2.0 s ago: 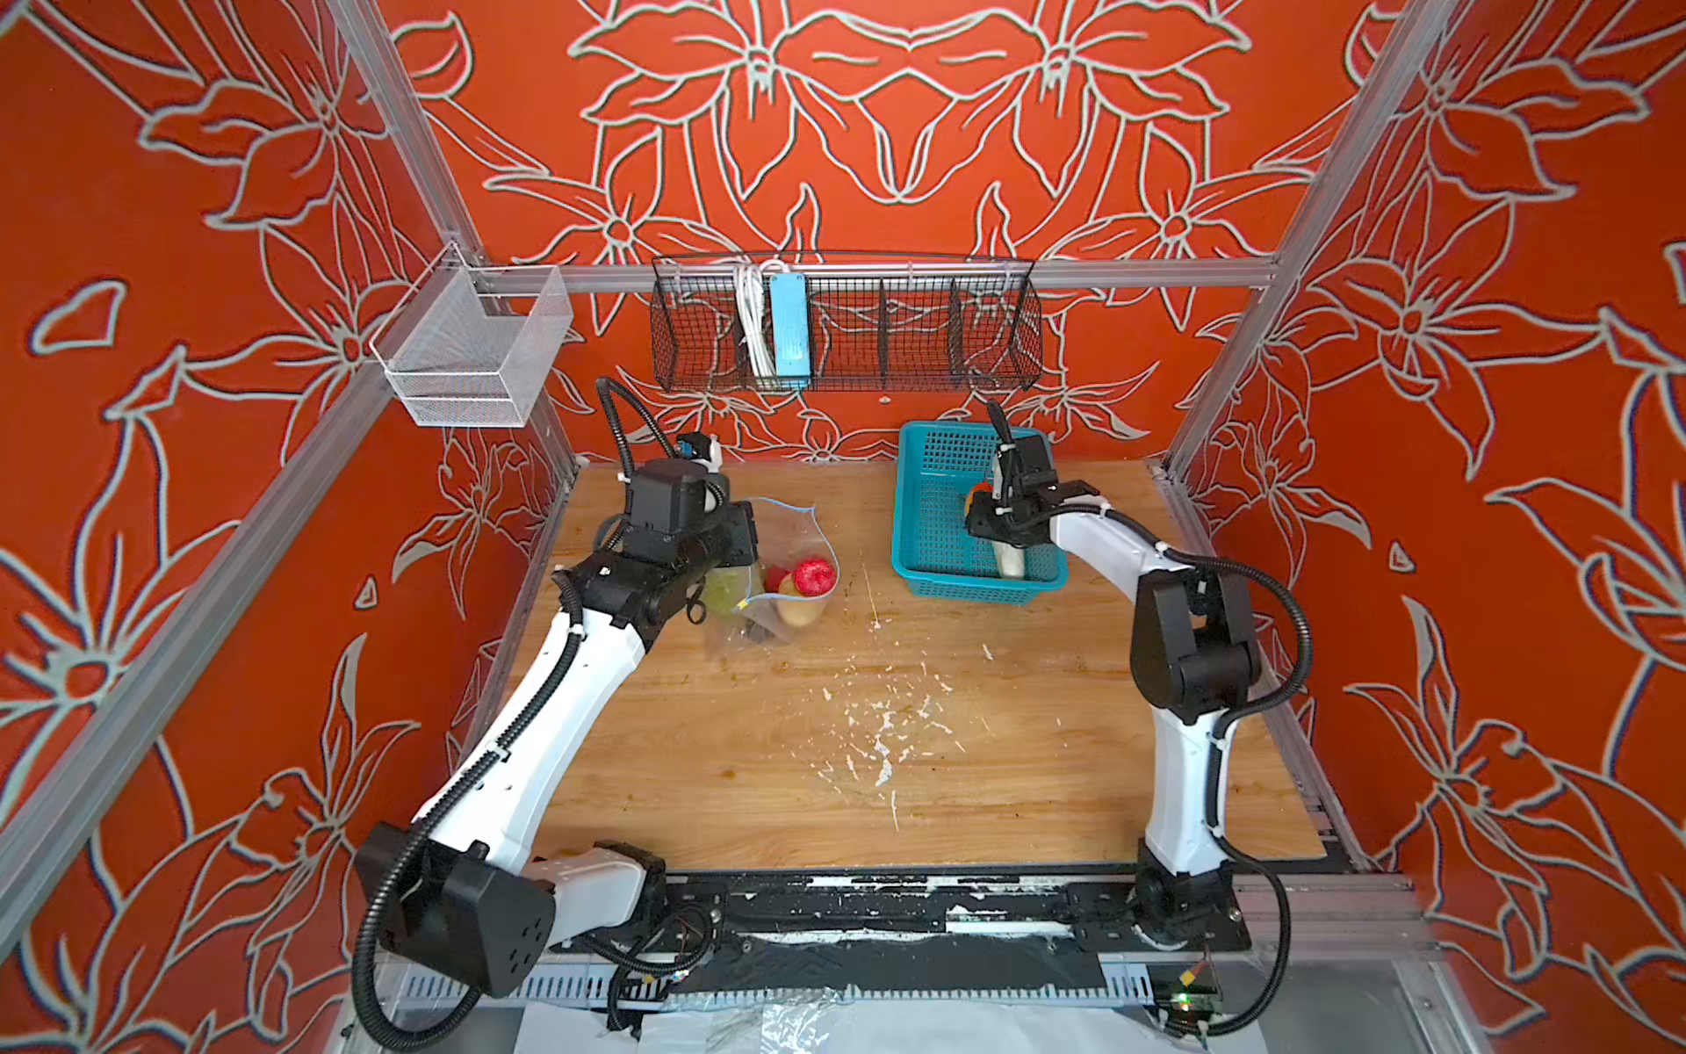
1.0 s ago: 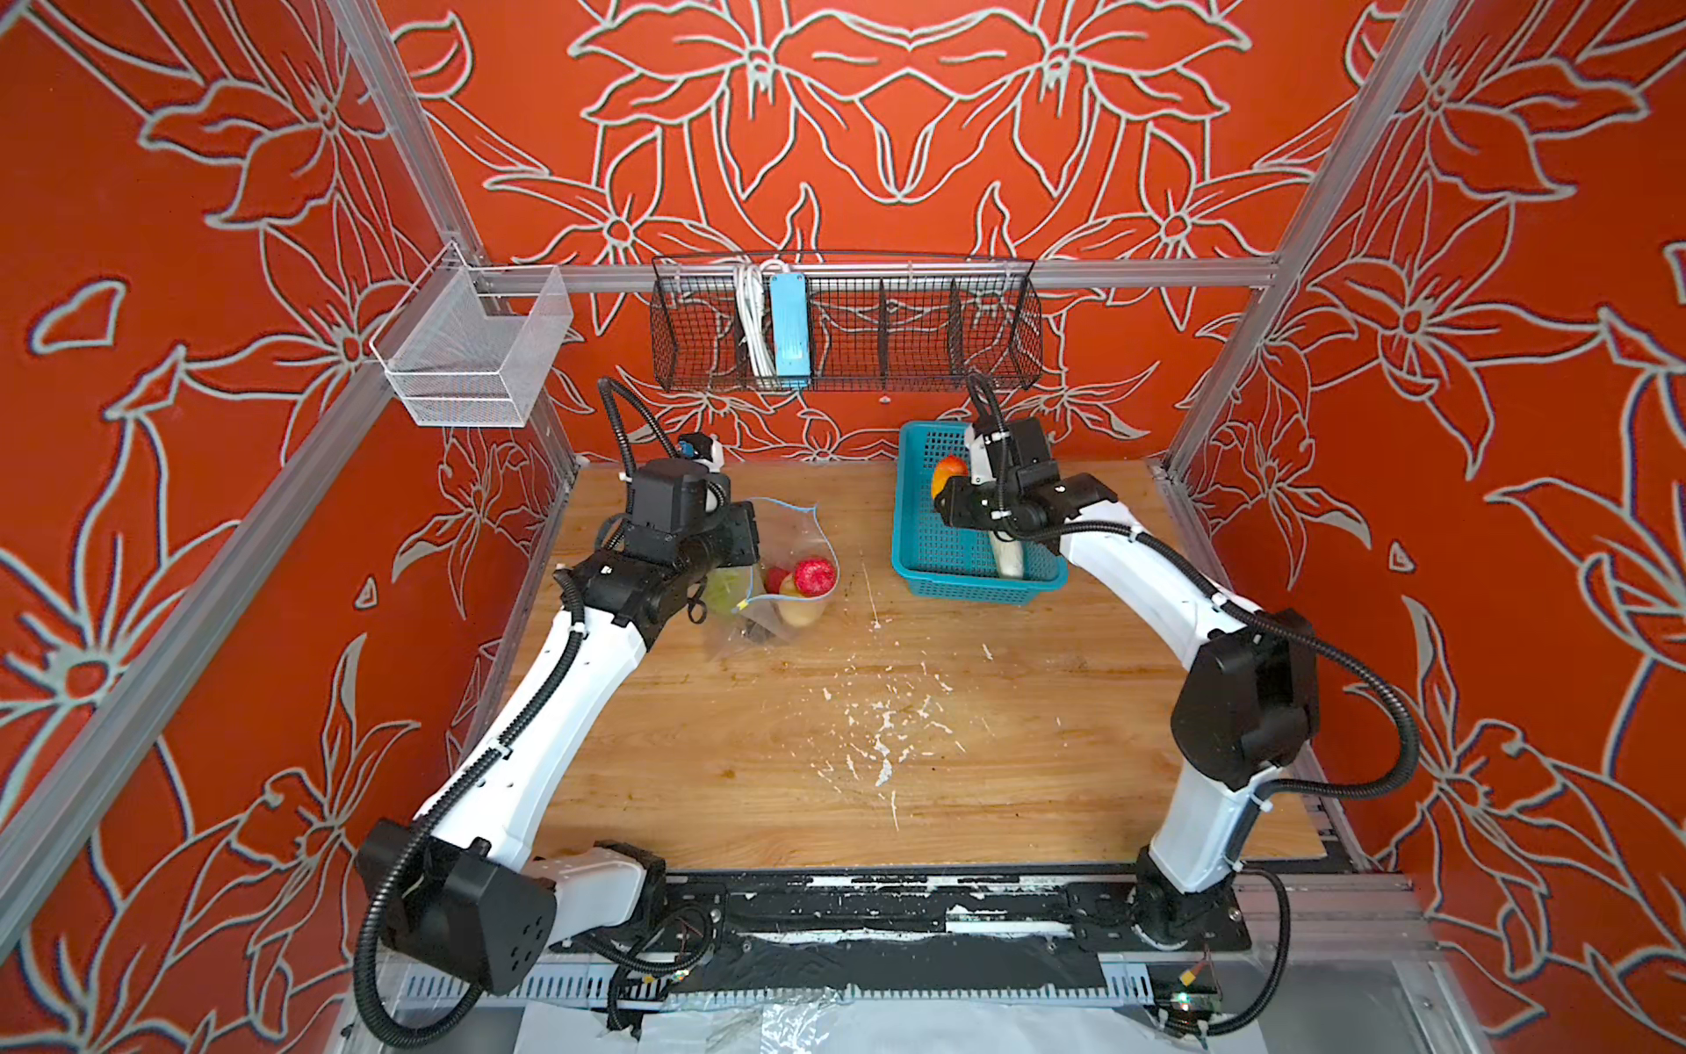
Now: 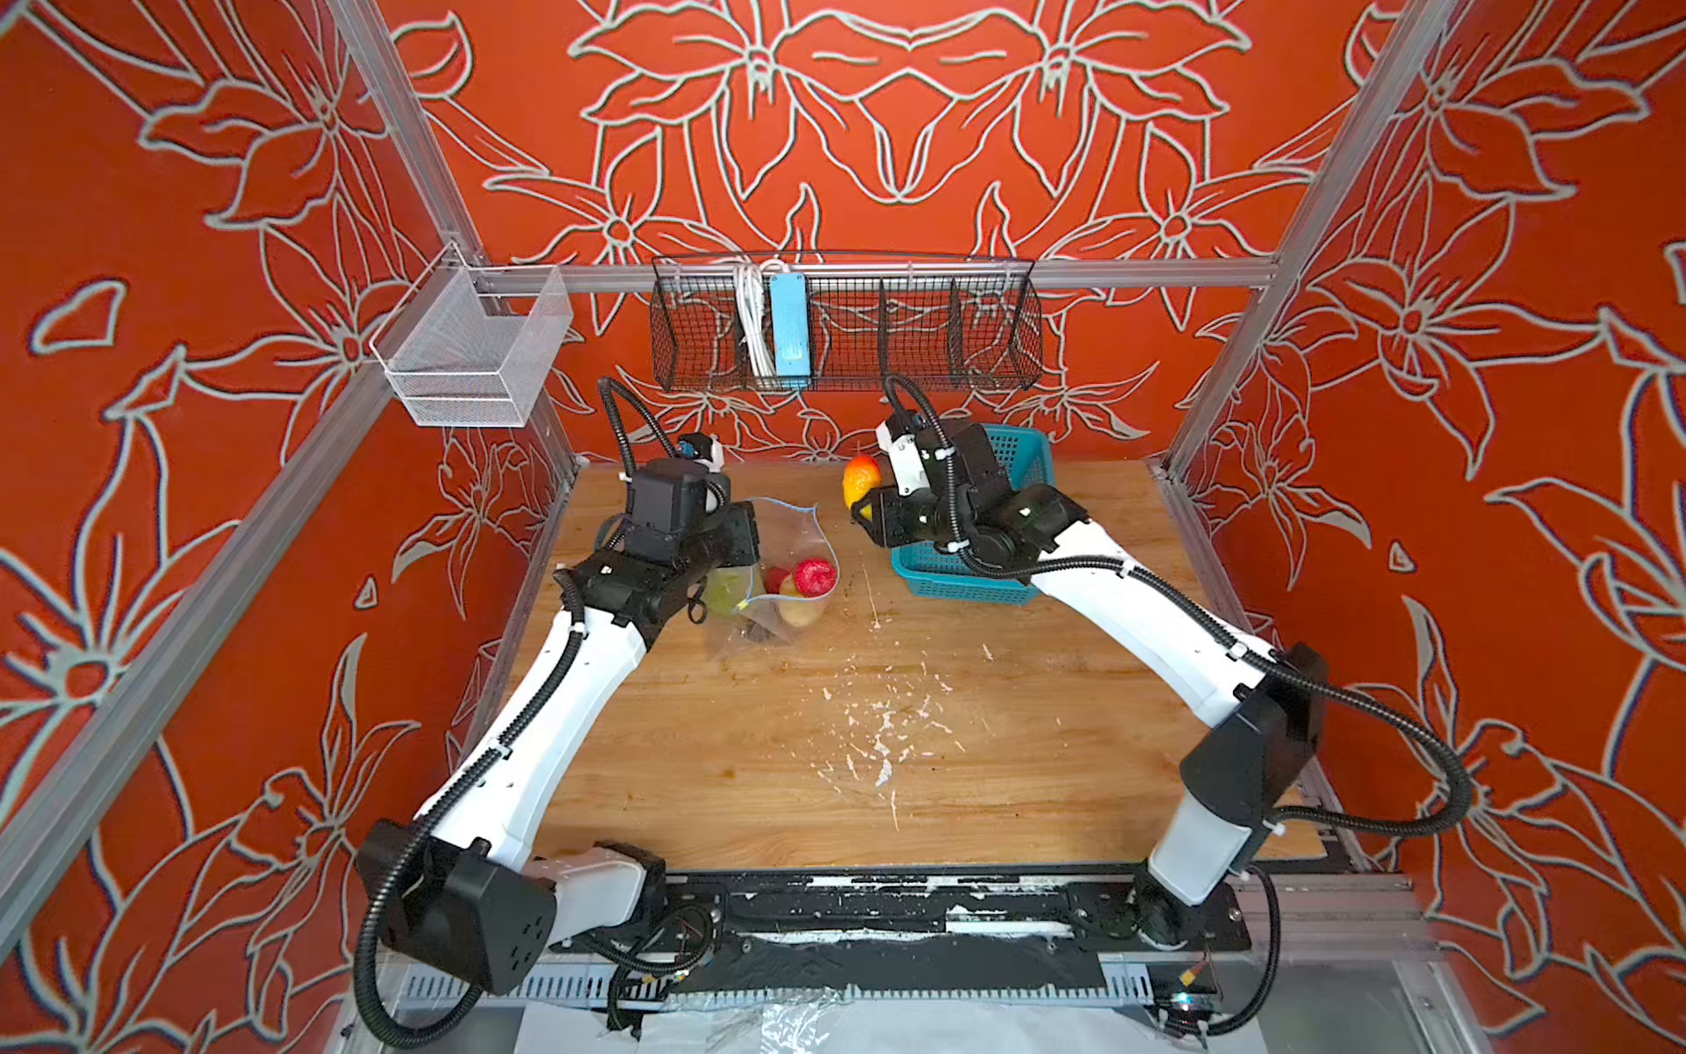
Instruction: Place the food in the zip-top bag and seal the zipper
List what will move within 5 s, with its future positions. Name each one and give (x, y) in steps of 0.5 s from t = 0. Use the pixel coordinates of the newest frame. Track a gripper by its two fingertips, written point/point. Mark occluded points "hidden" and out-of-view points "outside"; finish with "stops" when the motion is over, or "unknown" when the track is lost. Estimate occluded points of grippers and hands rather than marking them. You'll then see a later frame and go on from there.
orange-red mango: (864, 482) (816, 506) (783, 528) (775, 545) (778, 547) (781, 520) (793, 531) (799, 547) (787, 564) (775, 564) (762, 542)
left gripper: (746, 556)/(751, 556) (746, 556)/(751, 556) (746, 556)/(751, 556) (746, 556)/(751, 556) (746, 554)/(751, 554) (746, 545)/(751, 545) (746, 540)/(751, 540) (746, 538)/(751, 538) (744, 536)/(749, 536) (745, 517)/(750, 517) (737, 502)/(742, 502)
right gripper: (856, 511)/(877, 469) (810, 535)/(829, 493) (779, 555)/(798, 513) (769, 573)/(790, 531) (770, 574)/(789, 533) (775, 549)/(796, 512) (786, 557)/(807, 520) (802, 573)/(820, 538) (836, 570)/(837, 545) (885, 558)/(877, 538) (950, 554)/(944, 524)

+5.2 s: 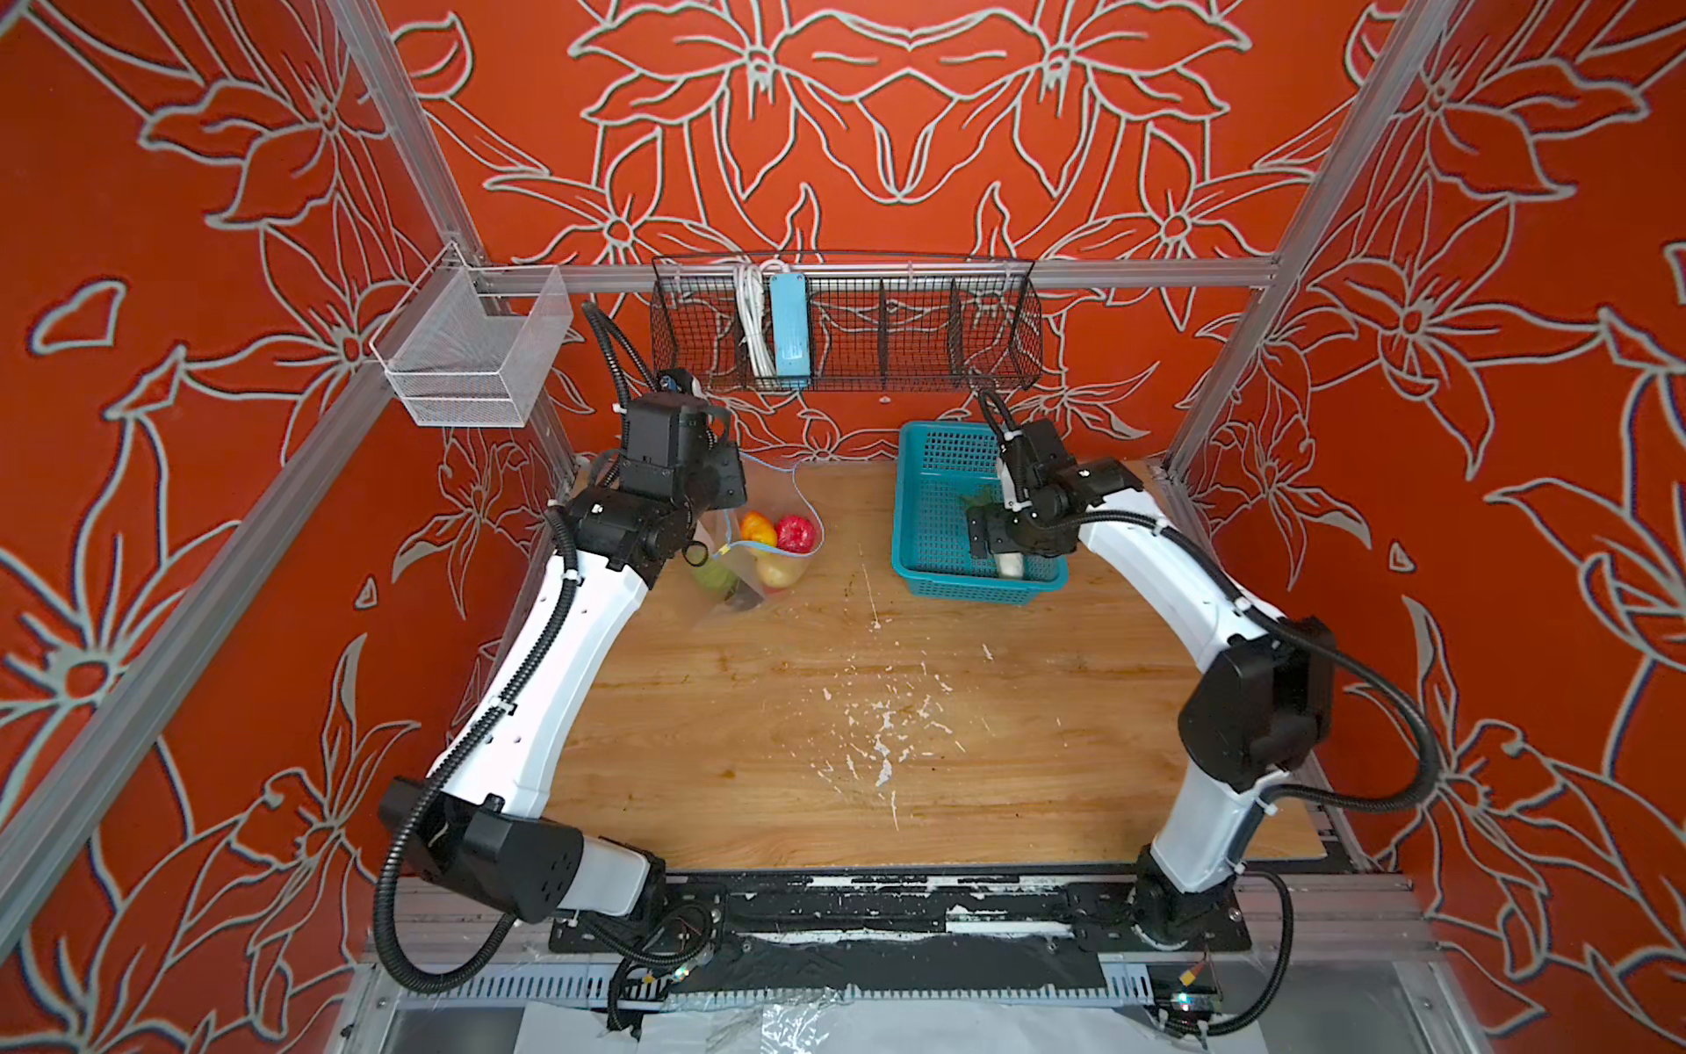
clear zip-top bag: (759, 535) (760, 549) (761, 563) (761, 572) (761, 572) (761, 572) (761, 572) (764, 572) (764, 572) (771, 572) (780, 574)
orange-red mango: (756, 532) (759, 551) (762, 569) (764, 580) (764, 580) (764, 580) (764, 580) (767, 580) (769, 580) (776, 583) (782, 588)
white radish with green leaves: (1004, 538) (1002, 538) (1000, 538) (995, 536) (988, 532) (985, 506) (975, 509) (966, 517) (959, 538) (931, 558) (909, 582)
red apple: (796, 532) (798, 548) (800, 565) (801, 574) (801, 574) (801, 574) (801, 574) (801, 574) (804, 574) (810, 581) (817, 585)
yellow potato: (777, 567) (778, 583) (779, 599) (780, 609) stops
dark eggplant: (740, 596) (735, 608) (730, 620) stops
left gripper: (732, 498)/(738, 498) (737, 516)/(743, 516) (743, 535)/(748, 535) (746, 545)/(751, 545) (746, 545)/(751, 545) (746, 545)/(751, 545) (746, 545)/(751, 545) (748, 545)/(754, 545) (751, 545)/(756, 545) (761, 549)/(767, 549) (775, 556)/(780, 556)
right gripper: (977, 553)/(972, 519) (976, 555)/(986, 529) (975, 557)/(1000, 539) (975, 556)/(1009, 543) (975, 551)/(1009, 538) (980, 530)/(1012, 519) (972, 532)/(1004, 519) (966, 543)/(995, 527) (962, 564)/(991, 545) (937, 582)/(966, 563) (922, 606)/(948, 585)

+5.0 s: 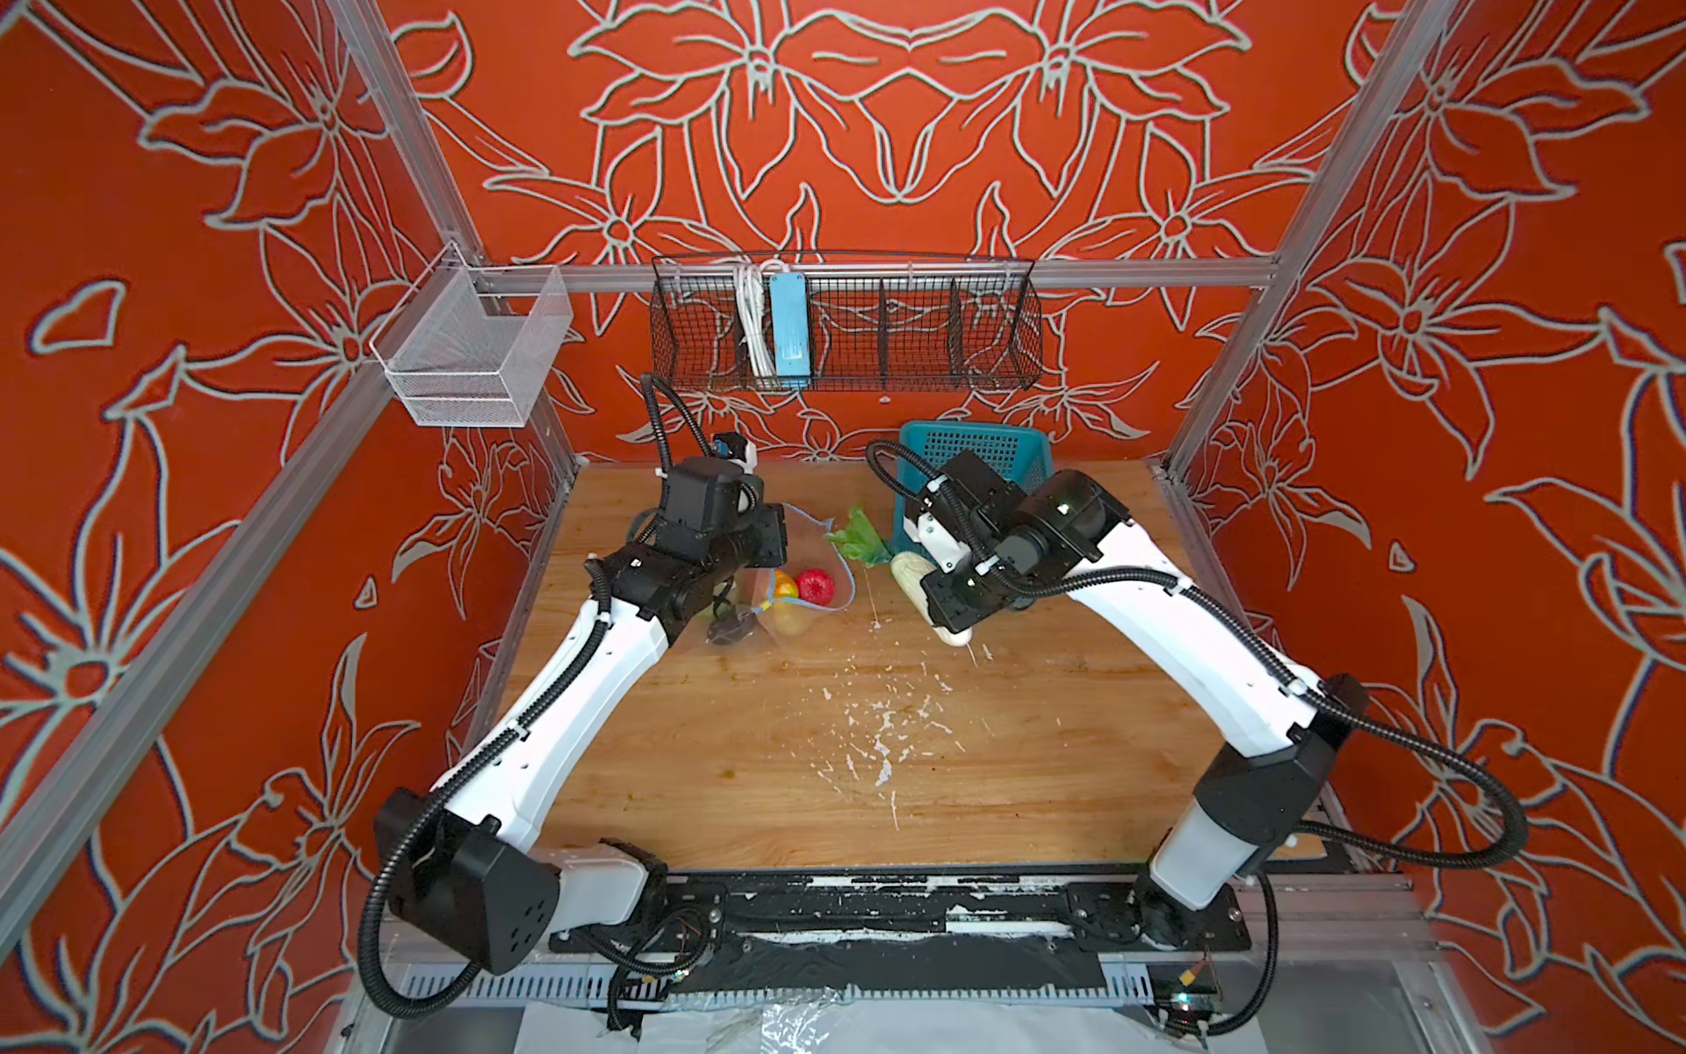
white radish with green leaves: (909, 582) (877, 603) (840, 590) (821, 579) (807, 568) (793, 564) (781, 567) stops
right gripper: (922, 606)/(948, 585) (888, 627)/(914, 606) (846, 610)/(872, 588) (823, 596)/(849, 578) (805, 582)/(830, 570) (790, 577)/(814, 567) (785, 577)/(806, 563) (791, 574)/(804, 553) (800, 569)/(804, 538) (811, 582)/(809, 561) (814, 621)/(818, 574)

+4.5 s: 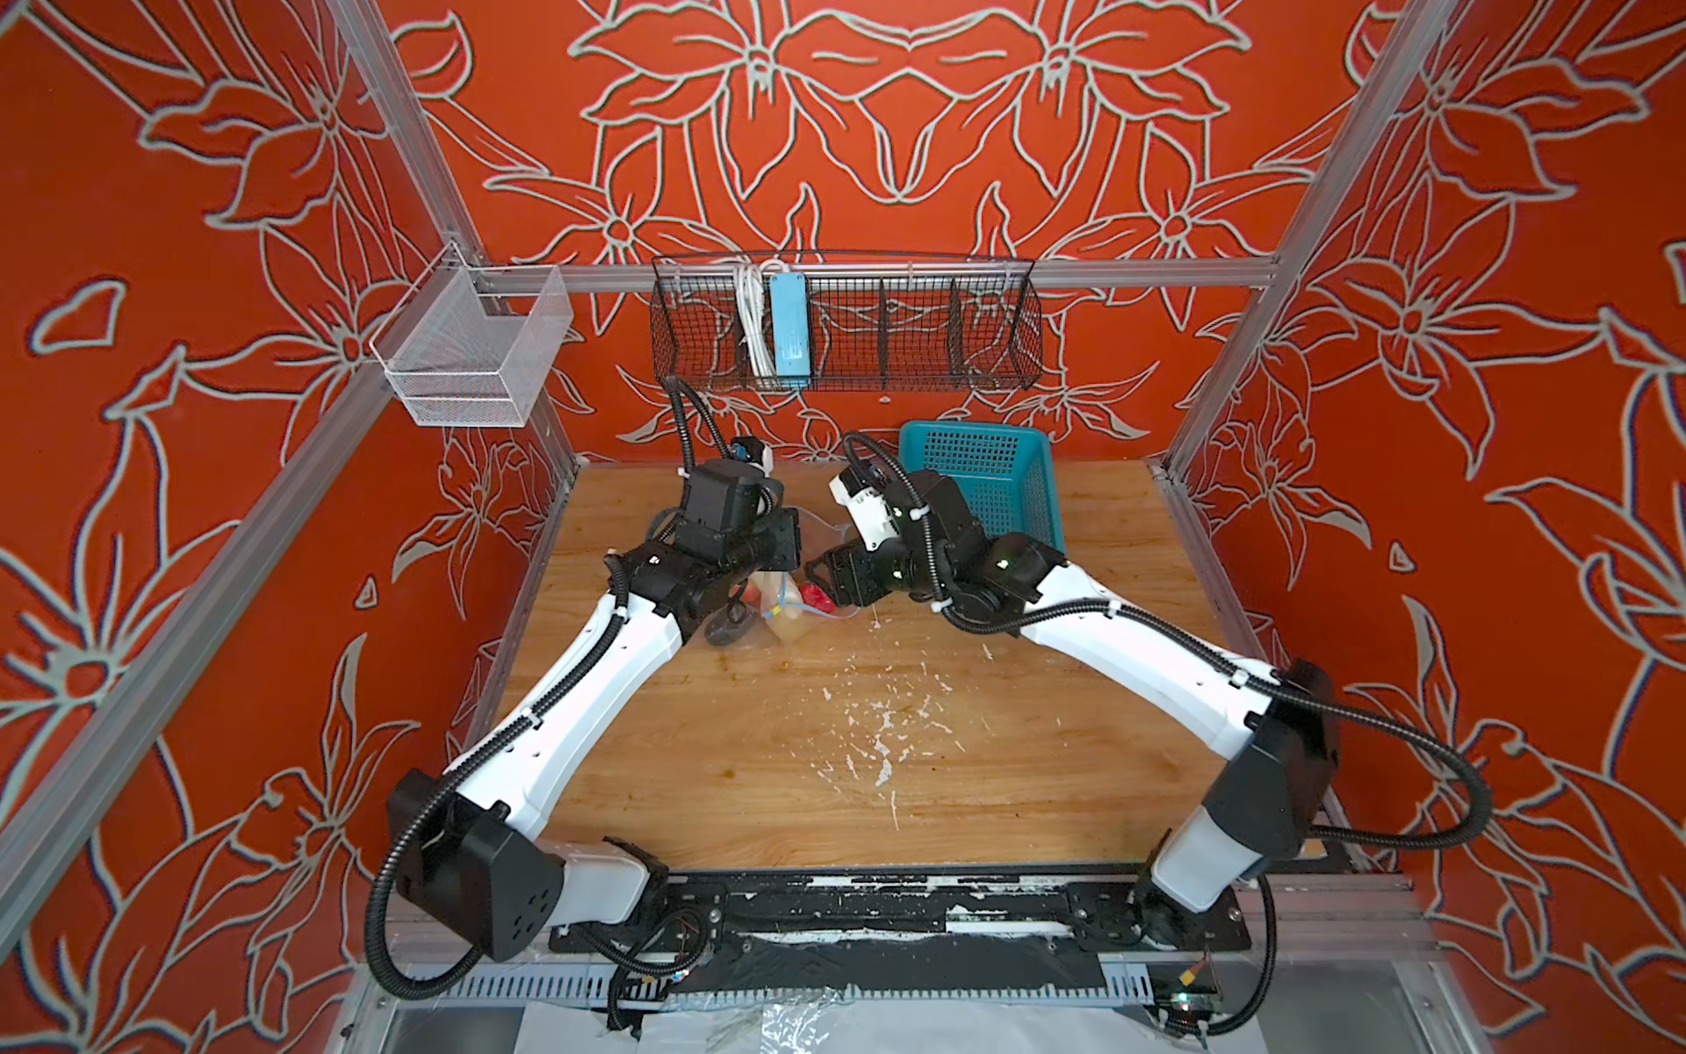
white radish with green leaves: (777, 574) (777, 574) (777, 574) (777, 574) (777, 574) (777, 574) (777, 574) (776, 573) (771, 568) (765, 562) (752, 549)
yellow potato: (785, 619) (785, 619) (785, 619) (785, 619) (785, 619) hidden hidden hidden hidden hidden (752, 599)
left gripper: (788, 561)/(793, 561) (788, 561)/(793, 561) (788, 561)/(793, 561) (788, 561)/(793, 561) (788, 561)/(793, 561) (788, 561)/(793, 561) (788, 561)/(793, 561) (777, 554)/(784, 558) (726, 518)/(742, 543) (674, 482)/(699, 527) (665, 511)/(684, 562)
right gripper: (811, 582)/(809, 561) (814, 621)/(818, 574) (817, 659)/(827, 588) (804, 643)/(798, 588) (784, 646)/(774, 608) (761, 630)/(756, 606) (748, 621)/(745, 604) (744, 617)/(742, 605) (739, 609)/(738, 598) (733, 600)/(733, 592) (711, 554)/(711, 546)

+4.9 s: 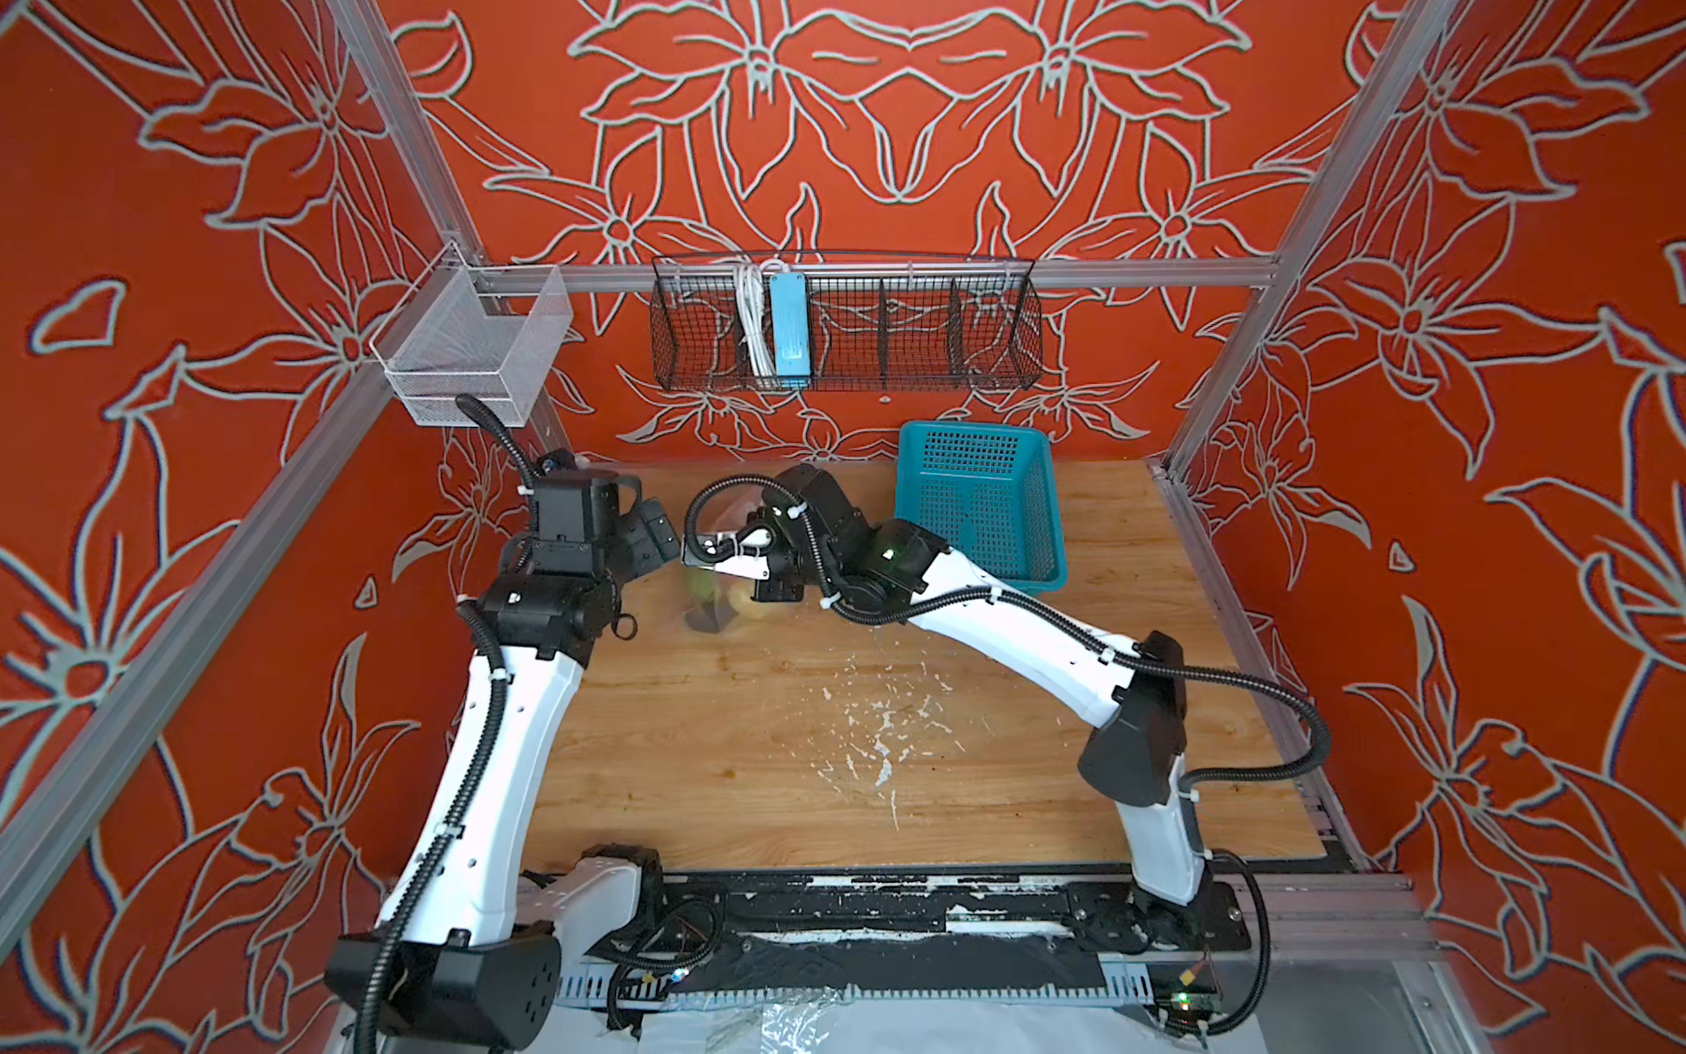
clear zip-top bag: (753, 564) (753, 572) (753, 579) (756, 582) (756, 582) (759, 585) (771, 597) (774, 612) (777, 631) stops
orange-red mango: hidden hidden hidden hidden hidden hidden (780, 601) (778, 608) (784, 626) stops
white radish with green leaves: (751, 548) (756, 553) (761, 558) (759, 564) (759, 564) (766, 566) (774, 565) (776, 574) (782, 594) stops
red apple: hidden hidden (798, 569) (801, 574) (798, 572) (798, 572) (811, 572) (815, 580) (821, 602) (825, 610) (829, 617)
yellow potato: (751, 598) (757, 601) (764, 603) (759, 613) (759, 614) (759, 611) (773, 617) (776, 629) (777, 652) stops
green vegetable: (703, 585) hidden hidden hidden hidden hidden (740, 627) (737, 637) (737, 657) stops
dark eggplant: (709, 614) (715, 625) (721, 637) (722, 643) (722, 643) (727, 643) (746, 659) (752, 675) (748, 697) stops
left gripper: (653, 503)/(677, 553) (698, 534)/(703, 587) (743, 565)/(728, 620) (758, 579)/(725, 632) (768, 582)/(727, 632) (769, 565)/(732, 608) (764, 557)/(743, 585) (766, 555)/(752, 576) (776, 563)/(763, 582) (781, 564)/(771, 577) (784, 564)/(776, 573)
right gripper: (709, 559)/(709, 551) (716, 542)/(716, 534) (724, 525)/(724, 518) (732, 529)/(732, 521) (737, 530)/(737, 522) (740, 532)/(740, 524) (753, 534)/(753, 526) (761, 539)/(761, 531) (771, 548)/(771, 540) stops

